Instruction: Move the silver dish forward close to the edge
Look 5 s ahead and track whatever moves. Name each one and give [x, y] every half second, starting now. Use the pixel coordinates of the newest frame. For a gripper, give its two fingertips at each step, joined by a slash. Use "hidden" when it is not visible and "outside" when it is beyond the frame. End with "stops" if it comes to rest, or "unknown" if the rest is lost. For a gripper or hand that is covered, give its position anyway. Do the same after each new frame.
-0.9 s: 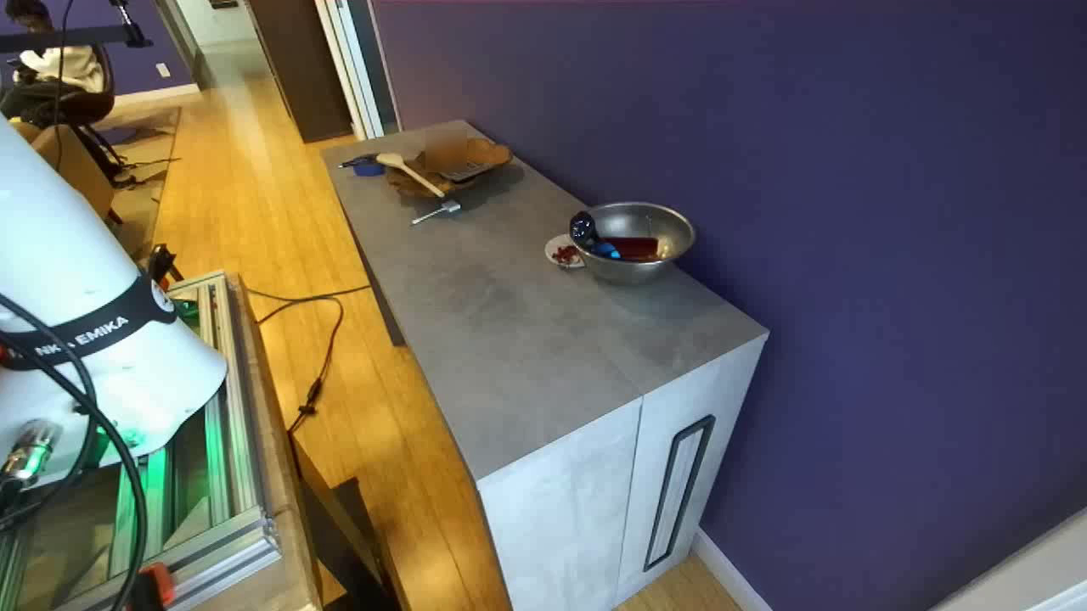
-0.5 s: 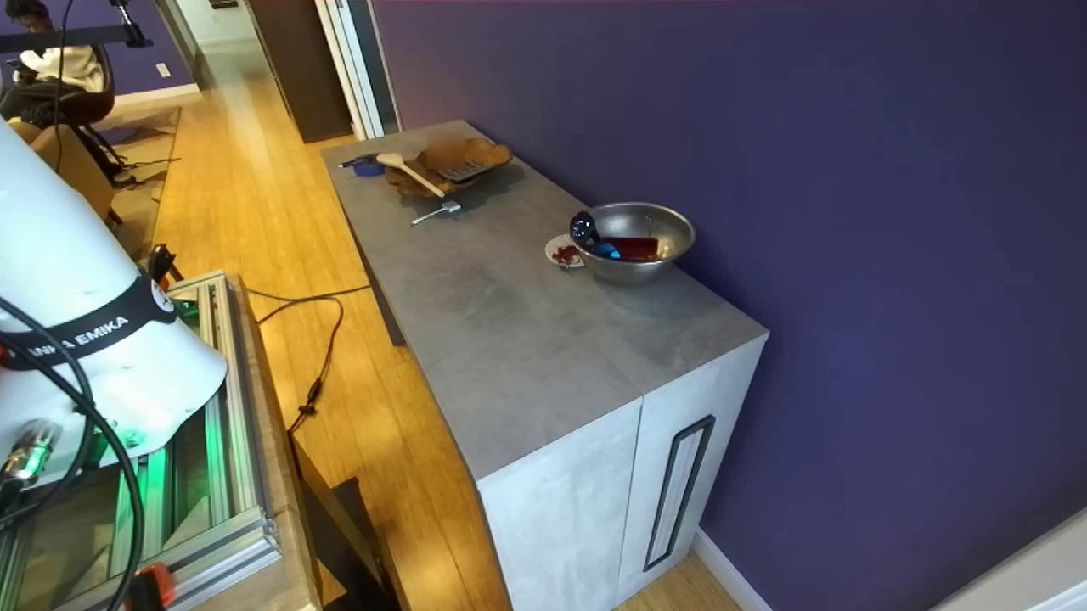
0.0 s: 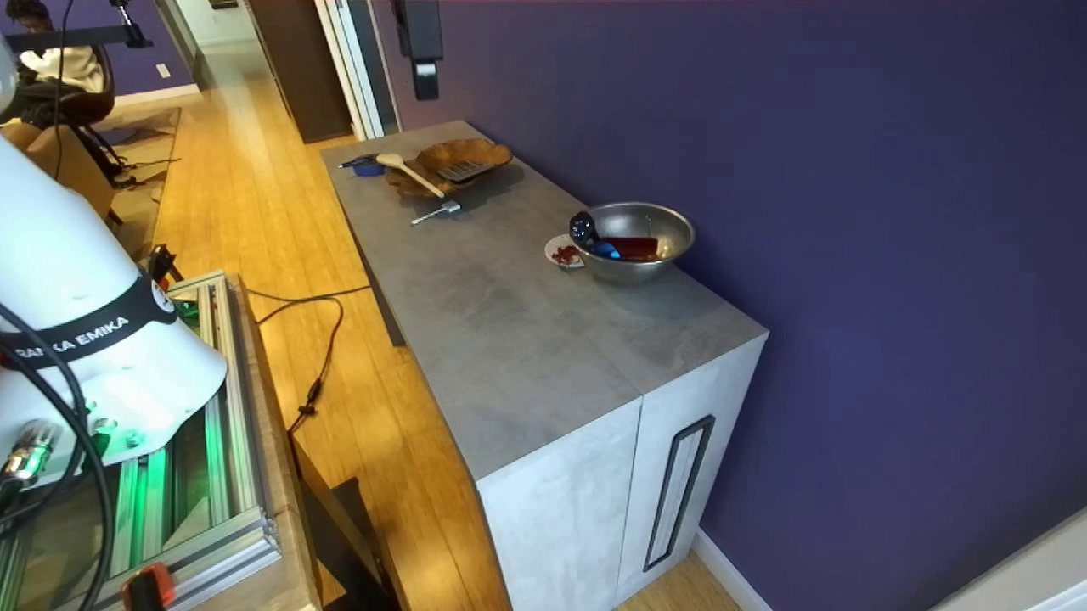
silver metal bowl: [632, 241] [632, 241] [632, 241] [632, 241] [632, 241] [632, 241] [632, 241] [632, 241] [627, 238] [596, 245] [556, 255]
gripper: [429, 97]/[415, 59] [448, 125]/[438, 82] [449, 128]/[441, 85] [538, 214]/[529, 171] [621, 267]/[608, 223] [635, 281]/[622, 237] [658, 285]/[645, 242] [645, 294]/[640, 273] [637, 279]/[636, 276] [629, 269]/[627, 265] [544, 277]/[541, 273]

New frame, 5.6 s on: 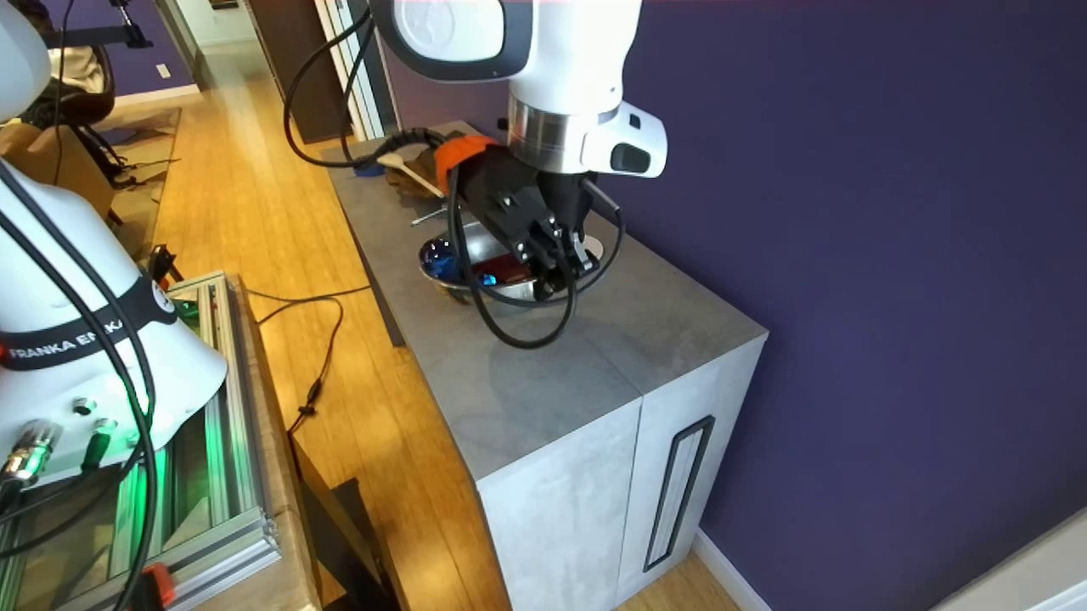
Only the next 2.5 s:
silver metal bowl: [508, 266] [494, 318] [486, 352] [489, 359] [492, 366] [493, 370]
gripper: [545, 299]/[541, 295] [544, 367]/[540, 363] [533, 403]/[529, 398] [535, 416]/[531, 411] [538, 427]/[522, 405] [579, 398]/[530, 349]

